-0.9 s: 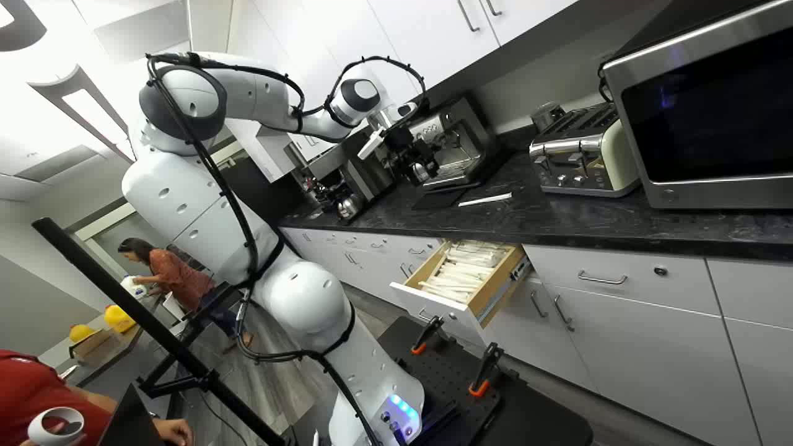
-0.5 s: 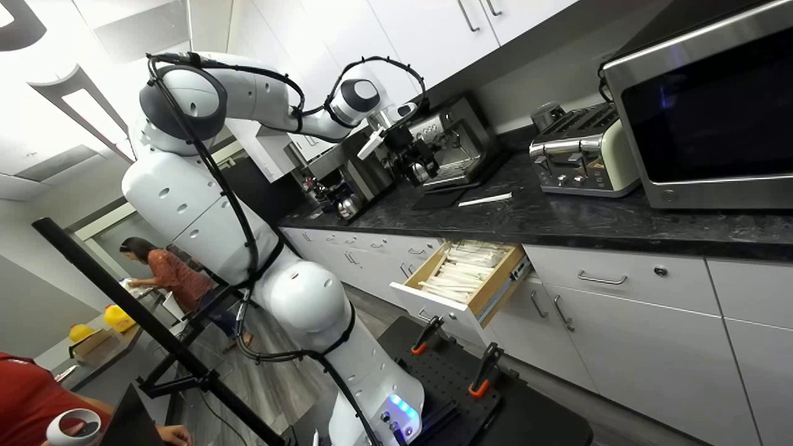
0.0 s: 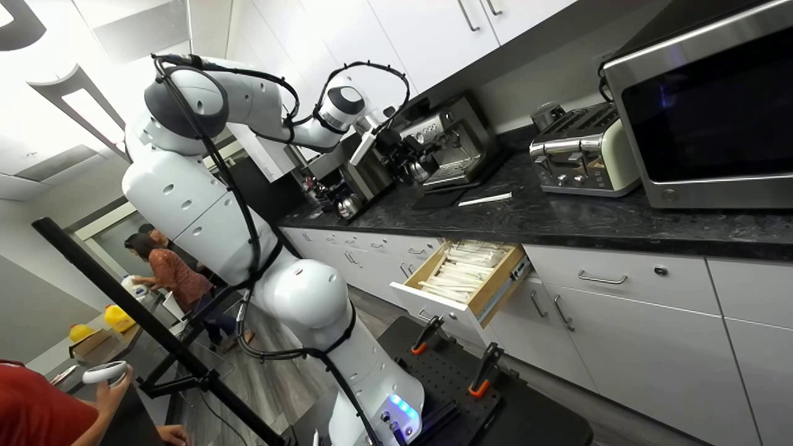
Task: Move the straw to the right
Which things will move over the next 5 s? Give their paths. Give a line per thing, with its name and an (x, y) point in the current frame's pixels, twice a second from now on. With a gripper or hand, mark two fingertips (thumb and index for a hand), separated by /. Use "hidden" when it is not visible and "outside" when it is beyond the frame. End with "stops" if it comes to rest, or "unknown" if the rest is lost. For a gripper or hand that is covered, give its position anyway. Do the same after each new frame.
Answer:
human hand on the left: (104, 383)/(130, 369) (76, 435)/(107, 421) (84, 425)/(110, 416) (93, 409)/(115, 404) (96, 382)/(129, 372) (108, 379)/(136, 375) (147, 388)/(172, 387) (165, 392)/(190, 391) (160, 396)/(184, 393) (163, 403)/(191, 395) (168, 408)/(197, 400)
human hand on the right: (178, 444)/(188, 441) (177, 444)/(187, 442) (177, 443)/(187, 441) (178, 440)/(189, 438) (184, 427)/(194, 428) (183, 427)/(192, 429) (177, 427)/(187, 428) stops
gripper: (429, 169)/(413, 184) (421, 165)/(404, 183) (423, 163)/(405, 182) (437, 158)/(418, 176) (436, 158)/(416, 177) (436, 158)/(416, 177) (438, 159)/(421, 177) (456, 164)/(445, 179) (462, 170)/(452, 185) (470, 173)/(461, 189) (483, 181)/(474, 197)

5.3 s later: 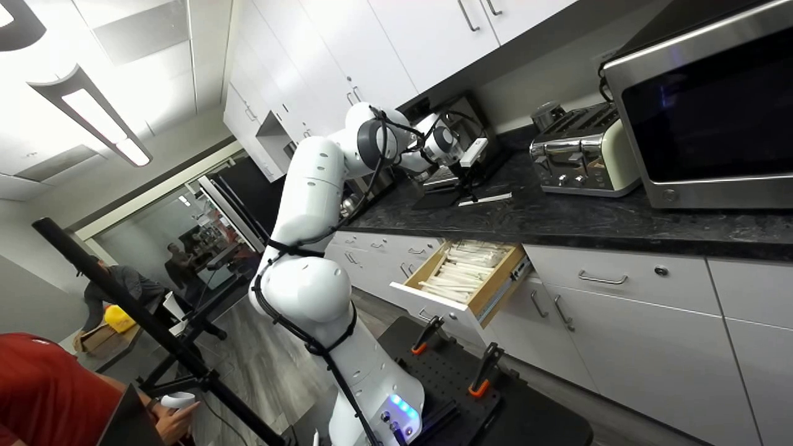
white paper-wrapped straw: (486, 199) (484, 201) (483, 202) (480, 200) (481, 187) (497, 183) (511, 182) (514, 185) (517, 193) (518, 202) (518, 202)
human hand on the left: (170, 410)/(198, 404) (169, 413)/(196, 408) (165, 415)/(191, 411) (144, 410)/(164, 409) outside (121, 393)/(141, 390) outside outside (100, 411)/(110, 419) (82, 396)/(102, 404) (64, 385)/(89, 393)
gripper: (486, 185)/(477, 200) (488, 191)/(479, 205) (487, 200)/(484, 204) (483, 200)/(482, 200) (485, 184)/(485, 185) (491, 185)/(491, 185) (526, 182)/(526, 182) (525, 187)/(525, 187) (513, 190)/(511, 191) (514, 181)/(498, 187) (500, 170)/(476, 179)

